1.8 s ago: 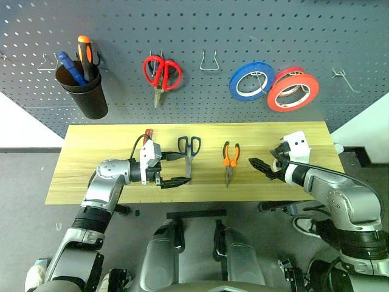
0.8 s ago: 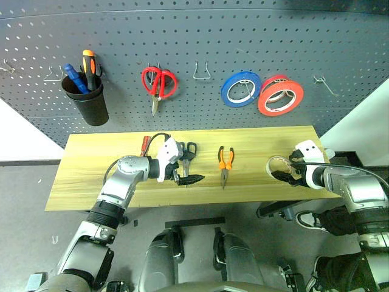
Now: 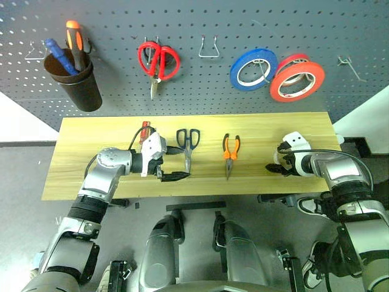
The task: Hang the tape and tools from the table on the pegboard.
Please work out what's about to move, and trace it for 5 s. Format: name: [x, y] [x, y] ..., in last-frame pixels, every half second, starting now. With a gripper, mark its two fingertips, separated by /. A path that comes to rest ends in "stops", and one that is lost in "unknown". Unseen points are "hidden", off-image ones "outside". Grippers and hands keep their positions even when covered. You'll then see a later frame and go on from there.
white tape roll: [286, 158] [286, 158] [299, 143] [321, 119] [343, 95] [335, 91] [320, 93] [305, 96] [305, 93] [315, 88] [332, 76]
orange-handled pliers: [230, 155] [233, 155] [232, 157] [227, 161] [223, 164] [221, 166] [222, 167] [222, 167] [222, 165] [225, 162] [228, 154]
blue-handled scissors: [188, 148] [190, 149] [190, 152] [187, 156] [184, 161] [182, 163] [183, 164] [184, 165] [185, 162] [186, 157] [187, 149]
red-handled screwdriver: [143, 144] [145, 143] [145, 147] [143, 154] [141, 162] [141, 164] [142, 165] [143, 165] [144, 162] [145, 155] [143, 144]
left gripper: [185, 151]/[191, 175] [183, 150]/[188, 175] [185, 145]/[190, 171] [190, 135]/[195, 162] [195, 126]/[200, 153] [192, 123]/[198, 150] [187, 124]/[194, 149] [182, 124]/[190, 149] [176, 130]/[185, 153] [168, 140]/[179, 160] [163, 142]/[176, 160]
right gripper: [266, 167]/[282, 156] [273, 163]/[280, 157] [287, 152]/[291, 145] [308, 134]/[311, 126] [328, 117]/[331, 106] [319, 110]/[325, 99] [303, 107]/[315, 98] [287, 105]/[304, 96] [260, 122]/[275, 113] [235, 141]/[243, 132] [221, 148]/[229, 142]

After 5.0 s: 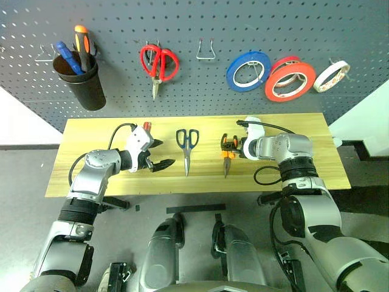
white tape roll: [332, 76] [339, 72] [341, 73] [341, 74] [340, 76] [337, 83] [332, 95] [322, 102] [314, 106] [310, 107] [308, 108]
orange-handled pliers: [228, 154] [230, 151] [230, 151] [228, 152] [225, 153] [225, 135] [227, 105] [224, 47] [218, 34] [214, 42] [208, 50]
blue-handled scissors: [187, 149] [188, 145] [189, 145] [188, 146] [188, 147] [189, 150] [192, 156] [191, 162] [190, 164] stops
red-handled screwdriver: [143, 144] [143, 139] [144, 139] [143, 140] [143, 140] [146, 144] [150, 150] [151, 156] [152, 159] stops
left gripper: [163, 142]/[176, 160] [163, 147]/[176, 164] [161, 149]/[173, 167] [161, 149]/[172, 167] [163, 147]/[174, 166] [156, 134]/[168, 155] [142, 114]/[156, 138] [132, 89]/[147, 112] [130, 79]/[148, 101] [130, 82]/[149, 103] [129, 87]/[148, 104]
right gripper: [221, 148]/[229, 142] [222, 144]/[234, 141] [221, 145]/[234, 144] [220, 149]/[233, 148] [221, 154]/[230, 151] [222, 139]/[228, 136] [221, 113]/[227, 109] [215, 54]/[223, 51] [209, 39]/[217, 38] [205, 47]/[213, 46] [199, 54]/[208, 54]

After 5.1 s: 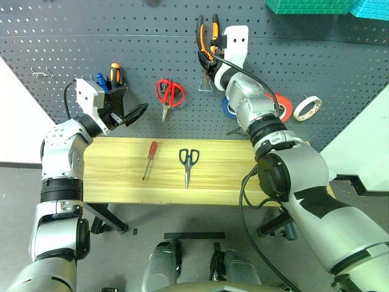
white tape roll: [308, 108] [308, 108] [309, 109] [312, 110] [315, 113] [318, 116] [321, 115] [325, 104] [327, 100] [332, 96] [332, 94]
orange-handled pliers: [208, 49] [206, 51] [205, 52] [206, 50] [207, 50] [209, 50] [217, 51] [219, 47] [219, 52] [219, 57] [219, 60]
blue-handled scissors: [188, 165] [188, 165] [189, 165] [191, 165] [193, 166] [195, 167] [195, 165] [194, 158] [194, 155] stops
red-handled screwdriver: [150, 160] [150, 160] [151, 159] [153, 158] [155, 159] [158, 160] [158, 158] [156, 151] [155, 148] stops
left gripper: [128, 88]/[148, 104] [136, 88]/[156, 104] [142, 91]/[162, 106] [146, 94]/[166, 108] [148, 97]/[168, 111] [149, 99]/[168, 114] [152, 104]/[171, 118] [152, 103]/[171, 118] [154, 102]/[172, 118] [154, 104]/[172, 120] [154, 109]/[172, 124]
right gripper: [199, 53]/[208, 52] [197, 56]/[207, 55] [197, 57]/[206, 57] [197, 54]/[207, 54] [198, 54]/[208, 53] [200, 55]/[209, 54] [208, 56]/[217, 56] [209, 53]/[219, 53] [205, 47]/[220, 45] [207, 41]/[230, 39] [203, 64]/[230, 57]

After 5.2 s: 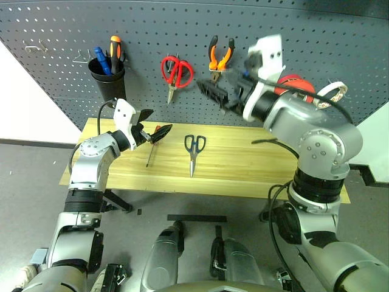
white tape roll: [330, 95] [326, 96] [327, 97] [325, 96] [325, 93] [325, 90] [323, 87] stops
orange-handled pliers: [219, 61] [217, 62] [218, 62] [217, 62] [217, 60] [215, 56] [211, 54] stops
blue-handled scissors: [194, 153] [192, 154] [193, 154] [192, 155] [192, 154] [190, 151] [189, 150] [188, 150] [186, 149] [183, 147] [180, 145]
red-handled screwdriver: [154, 145] [153, 147] [153, 147] [152, 147] [151, 146] [150, 145] [147, 144] stops
left gripper: [154, 111]/[173, 125] [143, 130]/[162, 141] [158, 146]/[179, 153] [176, 150]/[195, 156] [182, 152]/[199, 157] [182, 152]/[198, 156] [183, 152]/[196, 155] [185, 152]/[194, 154] [184, 152]/[190, 154] [180, 151]/[184, 153] [173, 148]/[177, 151]
right gripper: [197, 81]/[223, 71] [199, 137]/[221, 132] [218, 159]/[232, 146] [236, 168]/[244, 146] [243, 170]/[247, 146] [244, 170]/[249, 146] [245, 170]/[251, 146] [246, 169]/[252, 145] [247, 169]/[254, 145] [248, 163]/[256, 139] [248, 153]/[258, 129]

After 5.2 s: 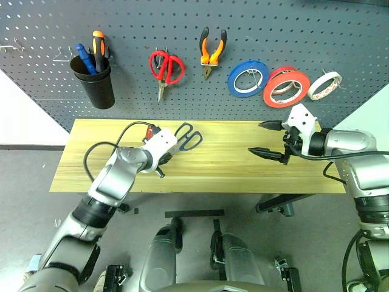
white tape roll: [325, 86] [325, 92] [325, 98] [325, 103] [323, 103] [322, 103] [319, 103] [325, 105] [342, 99] [350, 89] [352, 79]
orange-handled pliers: [211, 53] [214, 60] [217, 68] [220, 75] [219, 75] [220, 75] [218, 75] [224, 74] [236, 62] [238, 48] [234, 38]
blue-handled scissors: [179, 144] [173, 127] [174, 110] [174, 97] [177, 101] [179, 101] [177, 99] [182, 98] [191, 85] [190, 73] [183, 65]
red-handled screwdriver: [146, 144] [151, 149] [155, 153] [159, 157] [158, 157] hidden [157, 156] [161, 155] [164, 146] [162, 138] [160, 134]
left gripper: [170, 147]/[174, 151] [166, 135]/[169, 138] [166, 123]/[170, 126] [167, 114]/[171, 116] [171, 116]/[175, 118] [170, 112]/[179, 116] [157, 117]/[174, 122] [143, 130]/[164, 136] [144, 136]/[164, 141] [148, 135]/[165, 139] [151, 131]/[162, 134]
right gripper: [248, 149]/[258, 125] [252, 145]/[261, 120] [254, 142]/[263, 116] [256, 141]/[264, 114] [257, 143]/[265, 117] [258, 143]/[266, 117] [253, 146]/[261, 120] [225, 146]/[234, 124] [208, 144]/[215, 126] [211, 146]/[219, 129] [218, 150]/[228, 133]

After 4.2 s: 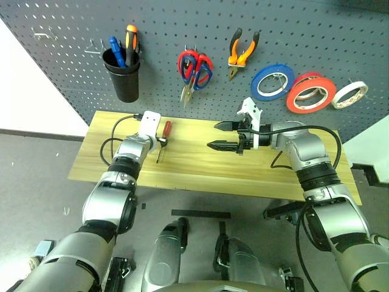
white tape roll: [349, 95] [351, 85] [353, 75] [354, 68] [348, 74] [359, 99] [348, 107] [344, 106] [339, 103] [334, 104] [330, 107]
orange-handled pliers: [241, 54] [237, 44] [233, 34] [230, 26] [228, 33] [247, 58] [244, 68] [241, 69] [237, 69] [233, 71] [230, 75]
blue-handled scissors: [194, 78] [187, 70] [180, 62] [174, 56] [176, 63] [201, 81] [199, 89] [197, 89] [193, 89] [191, 92] [190, 96]
red-handled screwdriver: [164, 141] [161, 136] [158, 132] [156, 129] [151, 144] [143, 113] [134, 26] [137, 44] [140, 66] [141, 74] [141, 79]
left gripper: [146, 137]/[166, 142] [149, 133]/[164, 137] [152, 130]/[161, 132] [154, 127]/[159, 128] [151, 139]/[156, 142] [142, 109]/[150, 113] [128, 2]/[142, 4] [127, 17]/[142, 17] [123, 36]/[141, 32] [126, 61]/[146, 59] [135, 94]/[155, 97]
right gripper: [207, 144]/[213, 127] [214, 148]/[222, 130] [221, 151]/[231, 134] [225, 154]/[237, 137] [223, 154]/[232, 133] [222, 155]/[230, 132] [222, 142]/[233, 119] [227, 141]/[238, 118] [231, 142]/[242, 118] [227, 136]/[239, 114] [219, 135]/[231, 115]

